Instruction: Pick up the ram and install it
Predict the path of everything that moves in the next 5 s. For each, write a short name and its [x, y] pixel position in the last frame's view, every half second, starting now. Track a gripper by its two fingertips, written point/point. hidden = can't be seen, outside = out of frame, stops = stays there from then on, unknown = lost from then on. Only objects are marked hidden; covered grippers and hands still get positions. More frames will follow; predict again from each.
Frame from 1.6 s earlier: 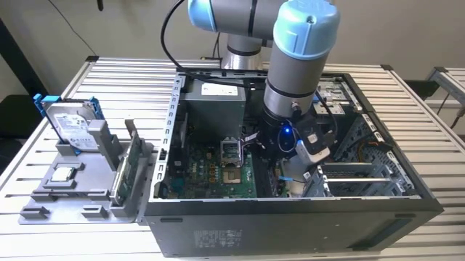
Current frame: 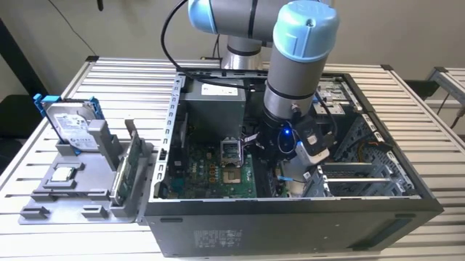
gripper: [274, 166]/[268, 166] [275, 162]/[269, 162] [276, 157]/[270, 157] stops

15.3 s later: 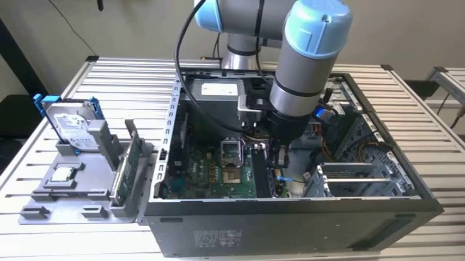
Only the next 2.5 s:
gripper: [271, 165]/[271, 165] [272, 162]/[272, 163] [273, 157]/[273, 157] [275, 151]/[275, 151] [276, 146]/[276, 146] [277, 145]/[277, 145]

